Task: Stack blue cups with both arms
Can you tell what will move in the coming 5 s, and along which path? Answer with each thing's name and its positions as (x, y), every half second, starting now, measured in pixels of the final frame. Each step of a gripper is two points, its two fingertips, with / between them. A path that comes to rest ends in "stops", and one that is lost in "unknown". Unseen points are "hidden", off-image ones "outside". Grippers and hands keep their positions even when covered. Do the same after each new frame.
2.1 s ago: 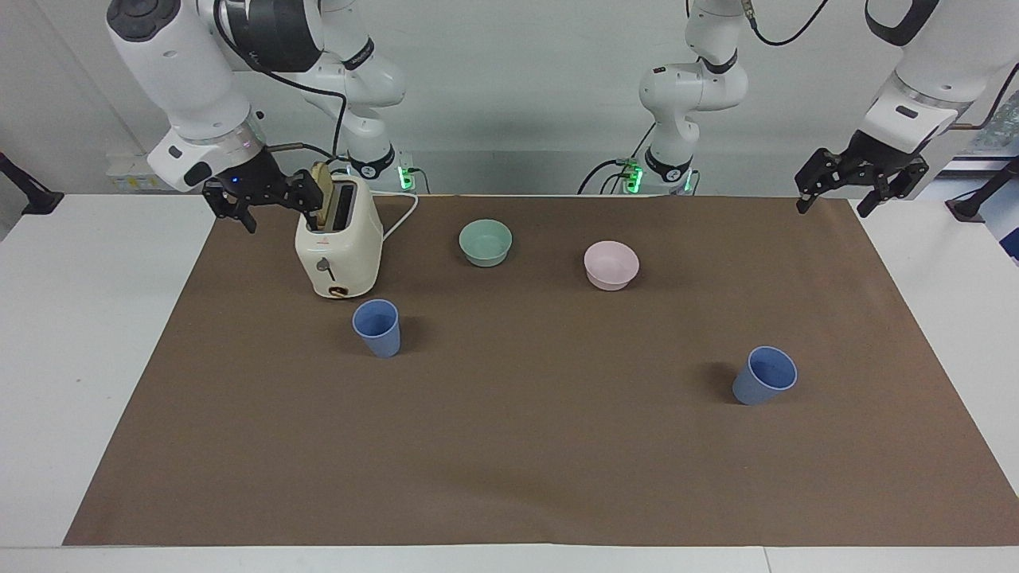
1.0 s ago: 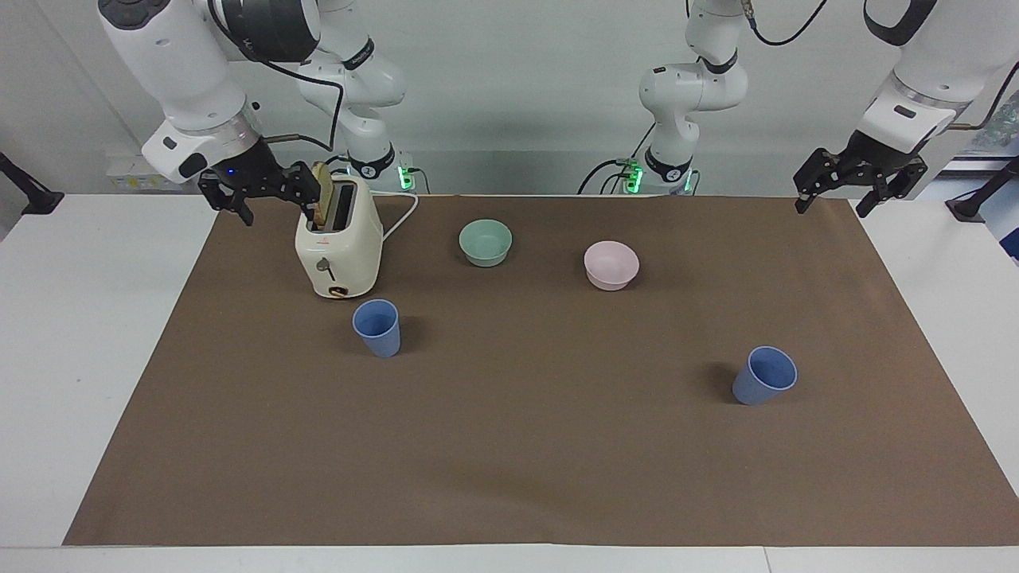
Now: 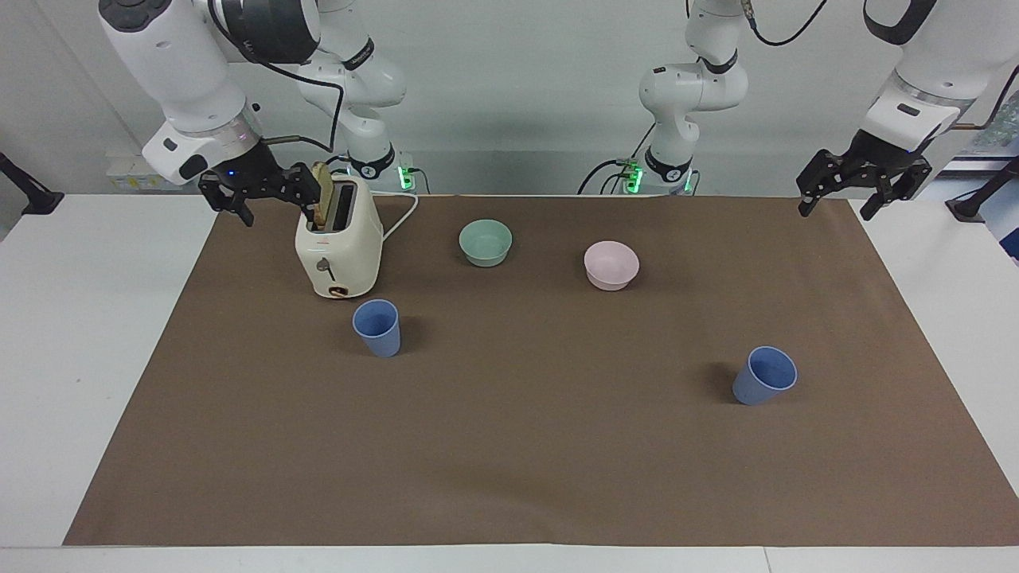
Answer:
blue cup: (764, 376) (764, 376) (764, 376) (764, 376) (764, 376) (764, 376) (764, 376) (764, 376) (711, 364) (665, 354) (568, 333)
robot's left gripper: (809, 213)/(867, 216) (814, 217)/(872, 219) (814, 217)/(873, 220) (814, 221)/(873, 223) (811, 274)/(869, 276) (791, 331)/(844, 334) (775, 372)/(823, 375) (781, 379)/(791, 379) (726, 366)/(728, 366) (591, 338)/(595, 338) (572, 331)/(607, 334)

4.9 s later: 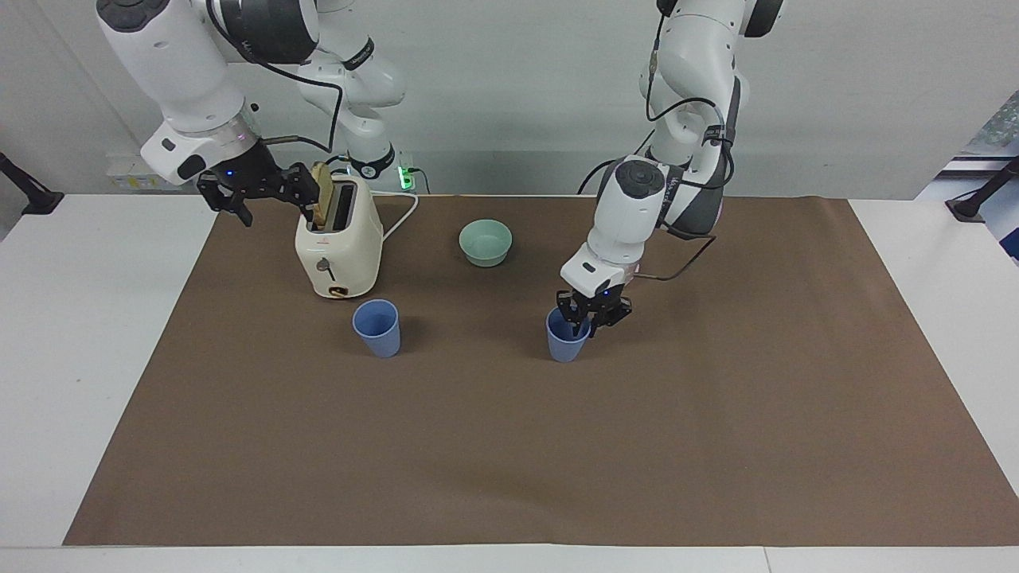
blue cup: (377, 326) (377, 326) (377, 326) (377, 326) (378, 326) (384, 326) (425, 309) (493, 298) (566, 298) (571, 310) (572, 316)
robot's left gripper: (575, 335)/(599, 337) (618, 297)/(666, 299) (753, 247)/(807, 249) (799, 210)/(857, 213) stops
robot's right gripper: (252, 221)/(308, 217) (251, 230)/(307, 226) (266, 275)/(318, 272) (313, 323)/(361, 316) (332, 329)/(364, 324) (362, 334)/(365, 333) (406, 309)/(408, 309) (515, 286)/(518, 285) (542, 301)/(544, 301) (550, 309)/(553, 309) (513, 309)/(551, 307)

